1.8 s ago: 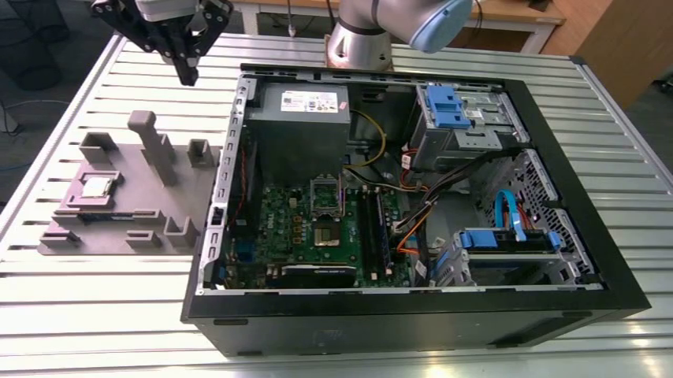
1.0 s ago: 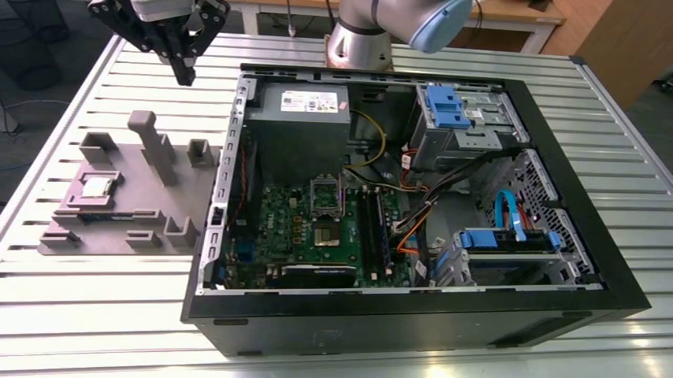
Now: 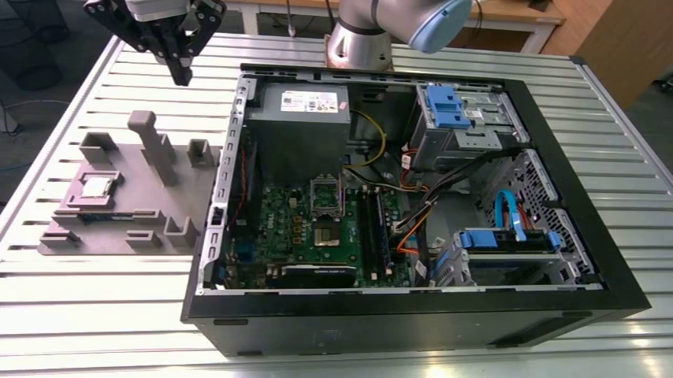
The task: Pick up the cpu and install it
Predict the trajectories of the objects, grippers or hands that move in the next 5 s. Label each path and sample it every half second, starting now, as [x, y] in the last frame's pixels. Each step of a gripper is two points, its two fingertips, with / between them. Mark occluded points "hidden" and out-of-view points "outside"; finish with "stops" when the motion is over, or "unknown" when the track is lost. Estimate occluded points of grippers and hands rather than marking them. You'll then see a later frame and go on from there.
gripper: [187, 86]/[187, 86] [186, 87]/[186, 87] [184, 87]/[184, 87] [183, 87]/[183, 87] [181, 87]/[181, 87] [179, 87]/[179, 87] [178, 87]/[178, 87] [176, 87]/[176, 87] stops

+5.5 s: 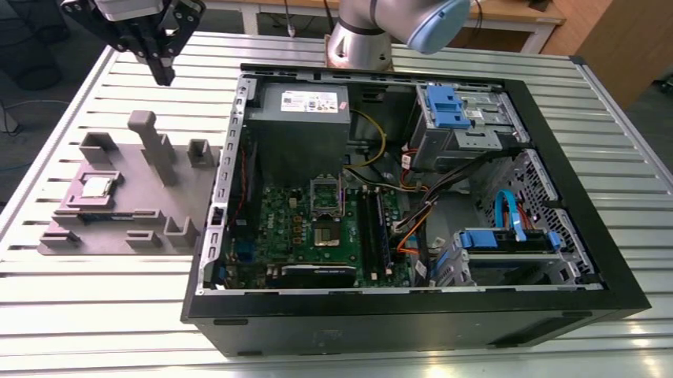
gripper: [170, 87]/[170, 87] [168, 87]/[168, 87] [166, 87]/[166, 87] [165, 87]/[165, 87] [163, 87]/[163, 87] [162, 87]/[161, 87] [160, 87]/[160, 87] stops

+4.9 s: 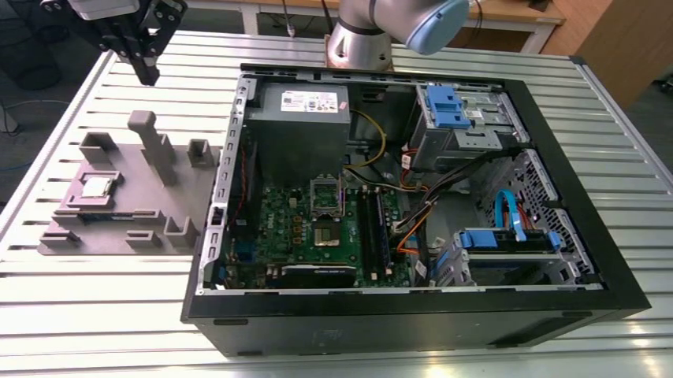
gripper: [154, 87]/[154, 87] [154, 87]/[154, 87] [151, 87]/[151, 87] [148, 87]/[148, 87] [145, 87]/[145, 86] [142, 87]/[142, 87] stops

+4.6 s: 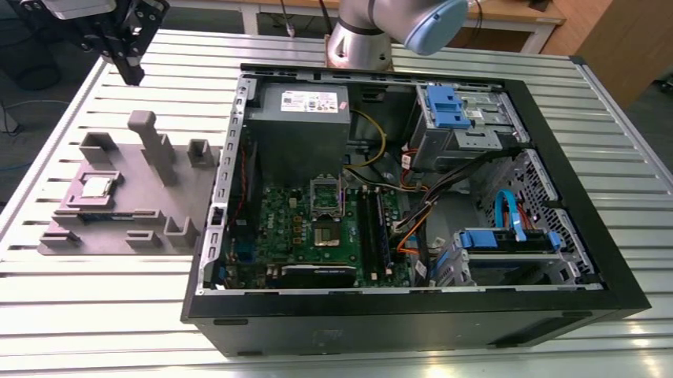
gripper: [139, 87]/[139, 87] [138, 87]/[138, 87] [133, 87]/[133, 87] [132, 87]/[132, 87] [130, 87]/[130, 87] [129, 87]/[129, 87] [128, 87]/[128, 87] [127, 87]/[127, 87] stops

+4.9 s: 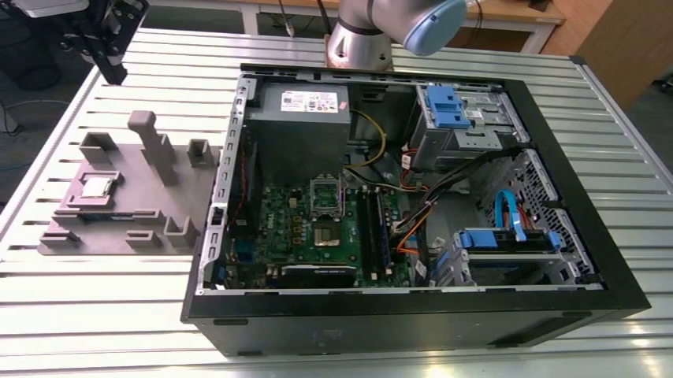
gripper: [122, 87]/[122, 87] [121, 86]/[121, 86] [119, 86]/[119, 86] [117, 86]/[117, 86] [115, 86]/[115, 86] [111, 86]/[111, 86] [106, 86]/[106, 86] [100, 86]/[99, 86] [98, 86]/[97, 86] stops

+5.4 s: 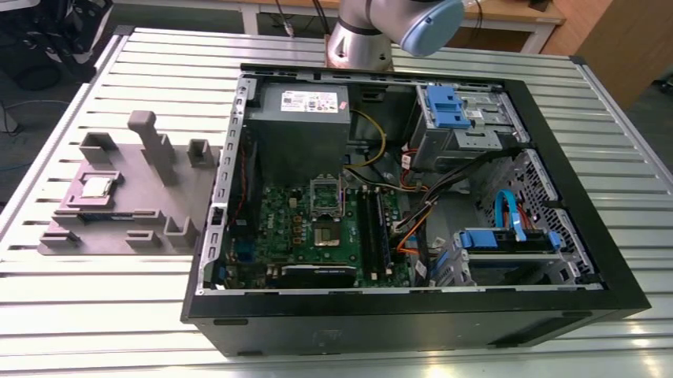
gripper: [92, 86]/[92, 86] [91, 86]/[90, 85] [90, 85]/[90, 85] [89, 85]/[88, 85] [88, 85]/[88, 85] [84, 85]/[84, 85] [78, 85]/[78, 85] [71, 86]/[71, 86] [61, 86]/[61, 86] [53, 86]/[53, 86] [46, 86]/[46, 86]

